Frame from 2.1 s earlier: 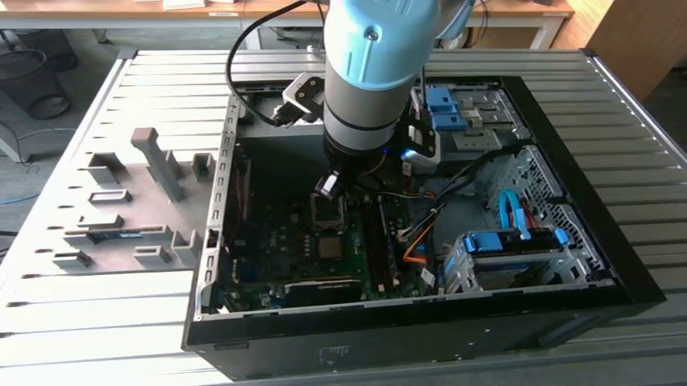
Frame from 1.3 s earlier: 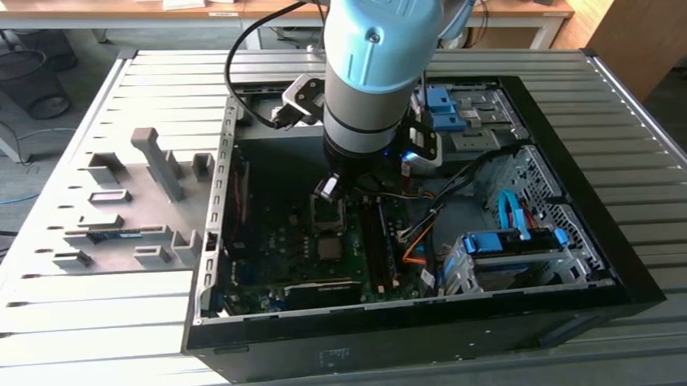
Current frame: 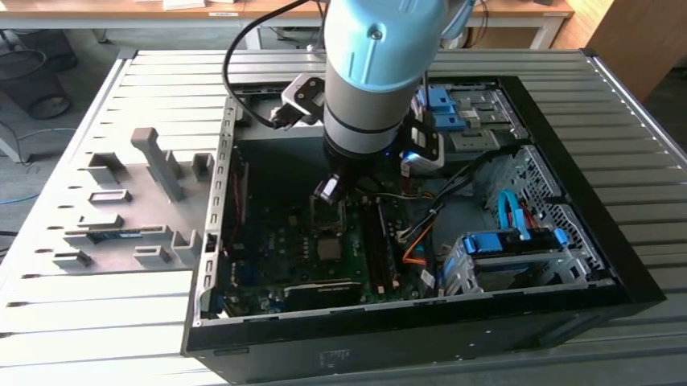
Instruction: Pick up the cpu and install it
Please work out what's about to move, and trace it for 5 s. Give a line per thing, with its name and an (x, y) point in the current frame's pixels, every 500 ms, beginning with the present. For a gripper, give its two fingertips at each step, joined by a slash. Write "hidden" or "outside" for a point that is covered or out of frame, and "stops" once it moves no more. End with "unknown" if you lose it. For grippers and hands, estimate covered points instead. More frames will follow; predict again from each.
gripper: (347, 188)/(346, 188) (347, 187)/(347, 187) (347, 188)/(347, 188) (347, 190)/(347, 191) (347, 194)/(347, 194) (347, 197)/(347, 197) (348, 201)/(347, 201) (348, 200)/(348, 200) (347, 201)/(347, 201) (347, 207)/(347, 207) (347, 210)/(347, 210)

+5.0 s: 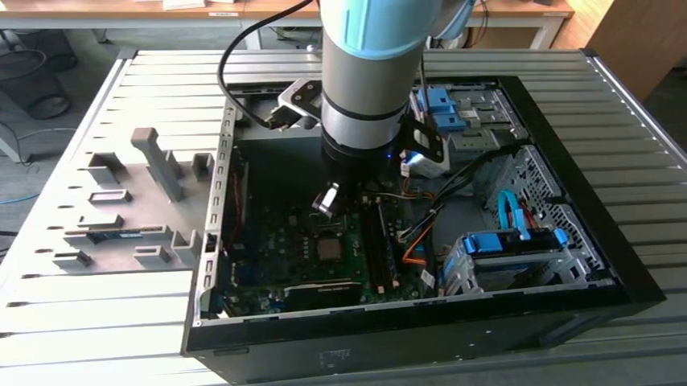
metal CPU socket retention frame: (327, 225) (328, 231) (328, 238) (328, 244) stops
gripper: (347, 210)/(347, 210) (347, 213)/(347, 213) (347, 216)/(347, 216) (348, 218)/(347, 218) (351, 218)/(351, 218) (354, 222)/(354, 222) (355, 226)/(355, 226) stops

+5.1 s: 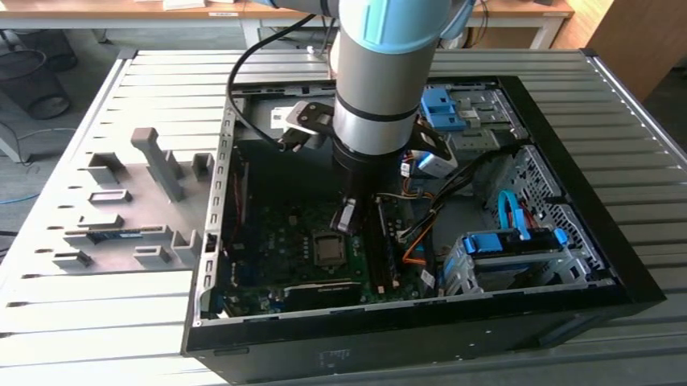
gripper: (354, 231)/(354, 232) (354, 231)/(354, 232) (355, 231)/(355, 231) (361, 227)/(361, 227) (363, 218)/(363, 218) (362, 210)/(362, 210) (361, 203)/(361, 203) (361, 197)/(361, 198) (359, 194)/(359, 194) (354, 194)/(354, 194) (351, 196)/(351, 196)

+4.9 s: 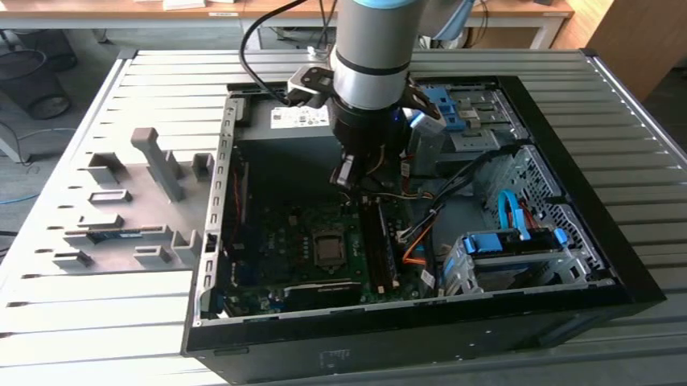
gripper: (351, 195)/(351, 195) (350, 201)/(350, 201) (348, 201)/(348, 201) (347, 201)/(347, 202) (348, 207)/(348, 207) (348, 213)/(348, 213) (348, 215)/(348, 215) (348, 218)/(348, 218) stops

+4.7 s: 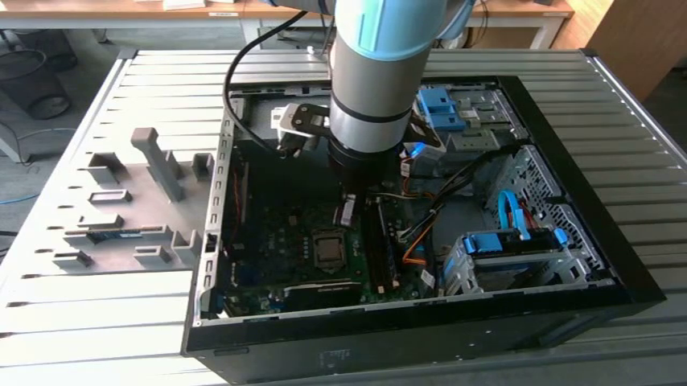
thin metal socket locking lever: (346, 223) (346, 226) (346, 228) (346, 231) (347, 234) (347, 237) (347, 239) (347, 242) (347, 246) stops
gripper: (348, 221)/(348, 221) (349, 223)/(349, 223) (349, 227)/(349, 227) (350, 231)/(350, 231) (350, 237)/(350, 237) (350, 241)/(350, 242) (351, 246)/(351, 246) (351, 251)/(351, 251) (351, 255)/(351, 255) stops

